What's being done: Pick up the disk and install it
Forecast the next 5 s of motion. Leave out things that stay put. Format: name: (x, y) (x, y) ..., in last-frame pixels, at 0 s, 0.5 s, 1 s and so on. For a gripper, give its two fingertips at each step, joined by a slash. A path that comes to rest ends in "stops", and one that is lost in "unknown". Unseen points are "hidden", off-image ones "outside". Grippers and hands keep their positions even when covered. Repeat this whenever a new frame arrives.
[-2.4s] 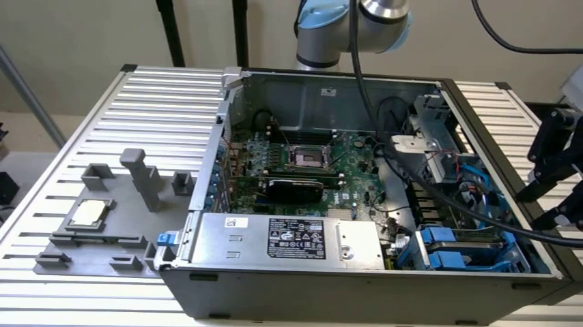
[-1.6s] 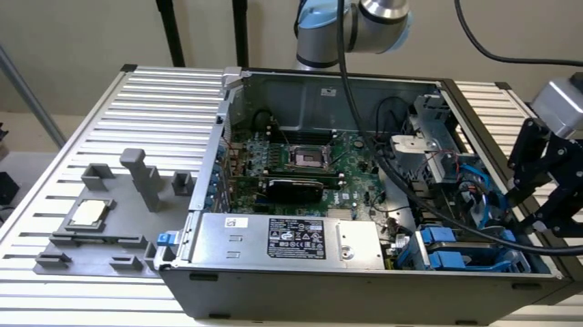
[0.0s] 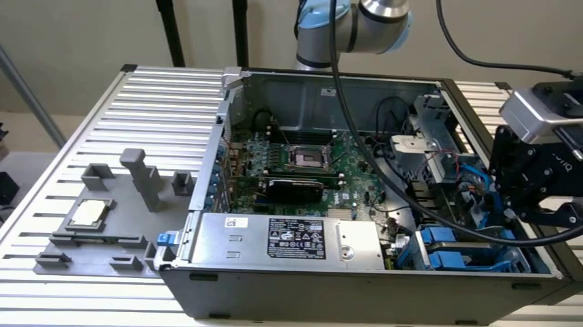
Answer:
gripper: (488, 206)/(495, 217) (486, 205)/(490, 212) (477, 197)/(490, 217) (469, 196)/(485, 220) (473, 203)/(489, 229) (478, 208)/(495, 235) (491, 211)/(507, 238) (499, 211)/(516, 239) (499, 212)/(516, 239) (501, 219)/(511, 234) (501, 219)/(510, 234)

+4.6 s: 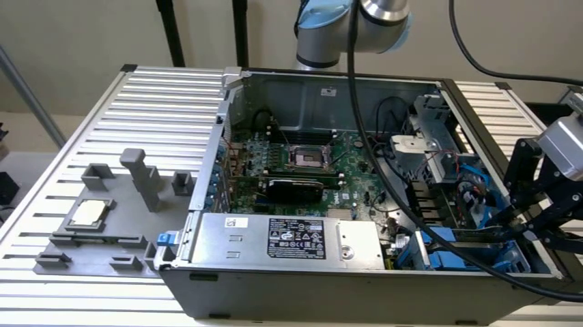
gripper: (501, 219)/(510, 234) (501, 219)/(510, 234) (501, 219)/(511, 234) (503, 223)/(508, 231) (503, 223)/(508, 231) (504, 224)/(507, 229) (500, 222)/(504, 228) (496, 222)/(500, 227) (492, 218)/(500, 230) (496, 217)/(504, 229) (502, 217)/(511, 229)

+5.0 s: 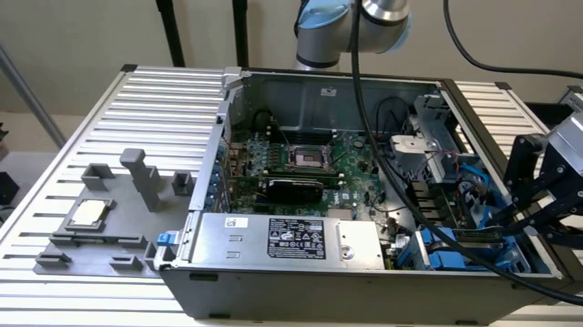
gripper: (502, 217)/(511, 229) (503, 217)/(514, 232) (501, 217)/(513, 235) (500, 218)/(513, 236) (502, 222)/(510, 233) (504, 223)/(509, 231) (503, 224)/(507, 229) (496, 222)/(500, 227) (486, 221)/(489, 226) stops

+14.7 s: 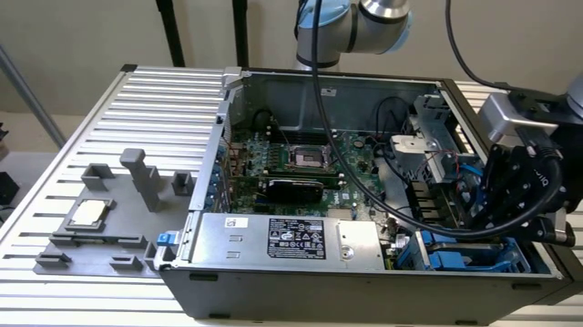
gripper: (477, 228)/(479, 233) (477, 228)/(479, 233) (482, 219)/(487, 229) (493, 208)/(497, 219) (502, 197)/(507, 208) (500, 186)/(505, 196) (502, 173)/(508, 183) (498, 165)/(504, 175) (488, 157)/(497, 172) (482, 156)/(495, 180) (478, 161)/(491, 185)

